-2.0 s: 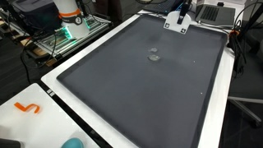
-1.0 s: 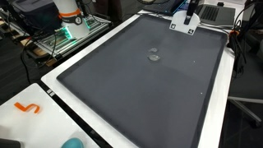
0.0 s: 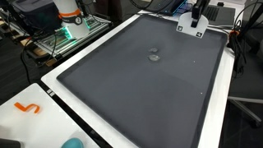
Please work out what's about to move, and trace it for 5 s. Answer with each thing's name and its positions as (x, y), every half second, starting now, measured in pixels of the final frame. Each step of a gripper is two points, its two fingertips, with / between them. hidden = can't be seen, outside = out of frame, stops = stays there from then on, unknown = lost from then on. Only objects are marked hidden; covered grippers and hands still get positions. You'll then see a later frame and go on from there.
white scraper with markers: (192, 26) (190, 27) (186, 27) (175, 25) (164, 24) (156, 23) (152, 19) (151, 12) (152, 5) (155, 1) (157, 0)
gripper: (194, 27)/(194, 27) (191, 28)/(191, 28) (188, 29)/(188, 29) (176, 27)/(177, 27) (164, 26)/(165, 25) (156, 24)/(156, 24) (152, 20)/(153, 20) (151, 13)/(152, 12) (152, 5)/(153, 4) outside outside

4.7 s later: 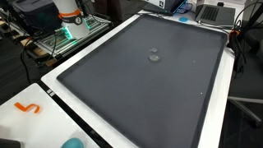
white scraper with markers: (157, 0) (157, 0) (158, 3) (158, 16) (160, 31) (160, 45) (162, 51) (163, 54) (161, 58) (160, 58) (159, 58)
gripper: outside outside (158, 0)/(159, 0) (158, 17)/(158, 17) (161, 32)/(162, 32) (160, 45)/(161, 45) (162, 51)/(163, 51) (164, 54)/(165, 54) (161, 58)/(162, 58) (160, 58)/(160, 58) (158, 58)/(159, 58)

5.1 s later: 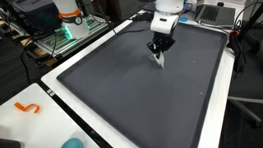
white scraper with markers: (159, 58) (157, 57) (157, 57) (156, 56) (154, 55) (153, 53) (152, 53) (152, 52) (153, 52) stops
gripper: (158, 58)/(158, 58) (157, 57)/(158, 56) (157, 57)/(158, 56) (156, 56)/(157, 56) (154, 54)/(155, 54) (152, 53)/(153, 53) (151, 52)/(152, 52) (151, 52)/(151, 52) (152, 52)/(153, 52) (155, 54)/(155, 53) (154, 54)/(154, 54)

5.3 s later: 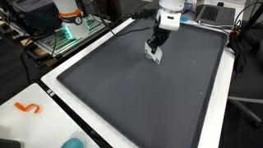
white scraper with markers: (153, 53) (151, 52) (148, 51) (145, 51) (142, 51) (139, 49) (139, 46) (144, 40) (145, 38) (149, 35) (157, 25)
translucent gel blob: (149, 56) (148, 56) (146, 56) (144, 56) (143, 56) (139, 56) stops
gripper: (153, 53)/(153, 53) (151, 53)/(151, 52) (149, 53)/(149, 52) (146, 52)/(147, 52) (142, 51)/(142, 51) (137, 49)/(138, 49) (138, 48)/(139, 48) (143, 41)/(144, 41) (145, 39)/(145, 39) (148, 37)/(148, 37) (158, 25)/(158, 25)

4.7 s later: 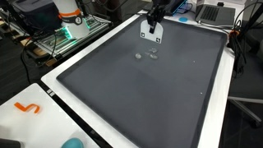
white scraper with markers: (152, 32) (160, 21) (165, 13) (168, 11) (170, 12) (173, 13) (175, 13) (179, 11) (178, 10) (172, 9) (168, 9)
gripper: (151, 33)/(152, 33) (160, 22)/(161, 22) (166, 13)/(166, 13) (169, 11)/(169, 11) (171, 13)/(171, 13) (174, 14)/(174, 14) (175, 14)/(175, 14) (180, 12)/(180, 12) (181, 11)/(181, 11) (173, 10)/(173, 10) (168, 10)/(168, 10)

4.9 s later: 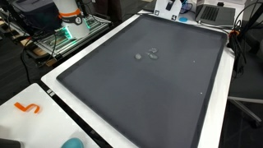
white scraper with markers: (168, 9) (167, 10) (167, 11) (160, 15) (149, 20) (138, 26) (136, 28) (138, 29) (140, 30) (143, 28) (148, 23)
gripper: (168, 10)/(168, 10) (168, 11)/(168, 11) (167, 12)/(167, 12) (160, 16)/(161, 16) (149, 23)/(149, 22) (138, 28)/(138, 27) (137, 30)/(137, 29) (138, 32)/(139, 32) (140, 33)/(140, 33) (143, 31)/(143, 31) (149, 26)/(149, 25)

